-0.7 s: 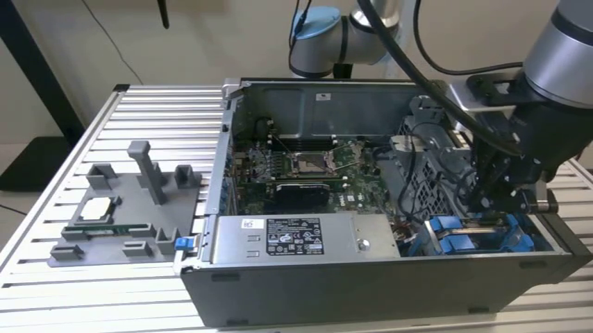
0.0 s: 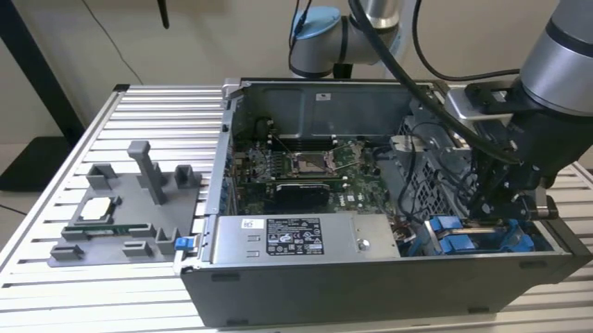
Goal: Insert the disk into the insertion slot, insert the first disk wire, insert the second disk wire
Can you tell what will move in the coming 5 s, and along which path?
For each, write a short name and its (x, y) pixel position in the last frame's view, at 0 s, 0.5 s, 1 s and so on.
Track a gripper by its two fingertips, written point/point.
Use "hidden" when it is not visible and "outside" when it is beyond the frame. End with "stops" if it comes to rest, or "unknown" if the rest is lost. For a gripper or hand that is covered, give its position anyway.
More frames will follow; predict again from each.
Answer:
gripper: (478, 210)/(478, 210) (479, 211)/(479, 211) (481, 211)/(481, 211) (481, 211)/(481, 211) (481, 211)/(481, 211) (481, 211)/(481, 211) (482, 211)/(482, 211) (481, 211)/(481, 211) (481, 212)/(481, 212) (479, 215)/(479, 215) (471, 181)/(498, 238)

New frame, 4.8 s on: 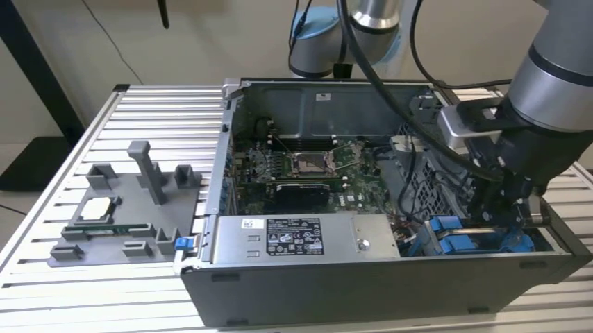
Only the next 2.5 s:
disk cable with connector: (467, 199) (470, 193) (473, 187) stops
gripper: (470, 183)/(496, 240) (476, 174)/(504, 231) (482, 164)/(513, 222) (487, 156)/(520, 214) (492, 149)/(526, 208) (492, 149)/(526, 207)

